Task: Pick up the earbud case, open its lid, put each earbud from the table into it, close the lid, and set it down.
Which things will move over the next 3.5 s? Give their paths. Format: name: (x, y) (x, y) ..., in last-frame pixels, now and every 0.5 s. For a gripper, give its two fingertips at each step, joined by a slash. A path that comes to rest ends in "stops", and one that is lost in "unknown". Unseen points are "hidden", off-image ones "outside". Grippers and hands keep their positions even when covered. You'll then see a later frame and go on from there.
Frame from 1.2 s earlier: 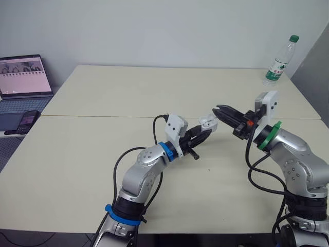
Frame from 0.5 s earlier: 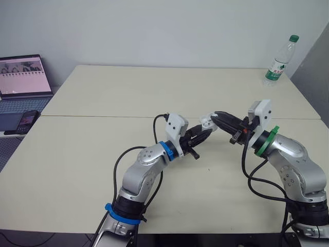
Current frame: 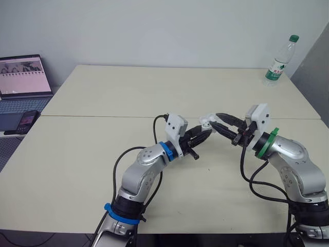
white earbud case: (209, 123) (208, 125) (214, 142) (214, 149) (211, 153) (202, 155) (199, 152) (198, 152)
white earbud: (212, 119) (211, 122) (218, 136) (220, 142) hidden hidden hidden hidden
white earbud: (205, 122) (204, 123) (209, 137) (210, 143) hidden hidden hidden hidden
left gripper: (212, 130)/(206, 125) (210, 132)/(204, 127) (215, 150)/(210, 143) (215, 155)/(211, 148) (212, 157)/(208, 150) (205, 159)/(200, 153) (201, 164)/(192, 153) (177, 177)/(166, 158)
right gripper: (209, 121)/(215, 114) (219, 118)/(229, 105) (225, 135)/(228, 131) (224, 142)/(225, 139) (228, 139)/(229, 137) (232, 155)/(233, 154) (235, 160)/(236, 158) (235, 166)/(237, 162)

